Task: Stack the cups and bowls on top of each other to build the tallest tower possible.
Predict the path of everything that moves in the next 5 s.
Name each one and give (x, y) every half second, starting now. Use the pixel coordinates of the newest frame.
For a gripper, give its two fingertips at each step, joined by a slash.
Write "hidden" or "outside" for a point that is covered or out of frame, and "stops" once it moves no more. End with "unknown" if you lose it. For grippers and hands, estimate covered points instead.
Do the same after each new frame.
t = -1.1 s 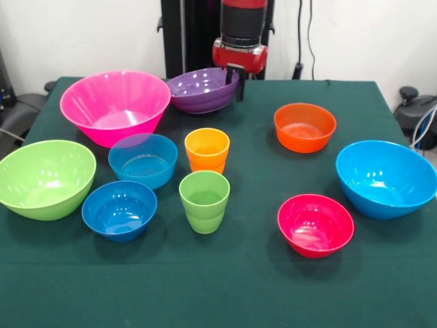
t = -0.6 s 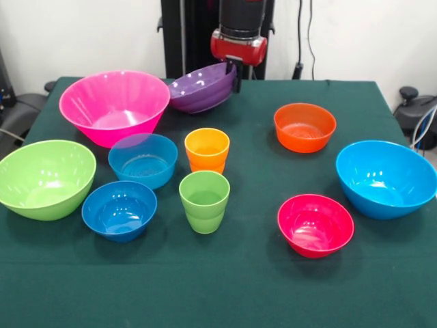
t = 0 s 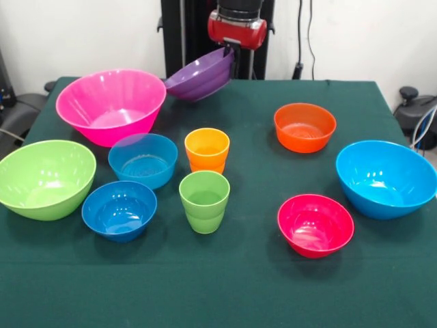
purple bowl: (199, 75) (197, 63) (195, 51) (192, 41) (170, 33) (137, 28) (112, 33) (113, 51) (126, 72) (133, 89) (125, 87)
gripper: (231, 79)/(231, 79) (230, 66)/(230, 66) (231, 52)/(231, 52) (229, 43)/(229, 43) (199, 34)/(199, 34) (165, 29)/(165, 29) (143, 36)/(143, 36) (154, 52)/(154, 52) (168, 72)/(168, 72) (174, 86)/(174, 86) (160, 84)/(160, 84)

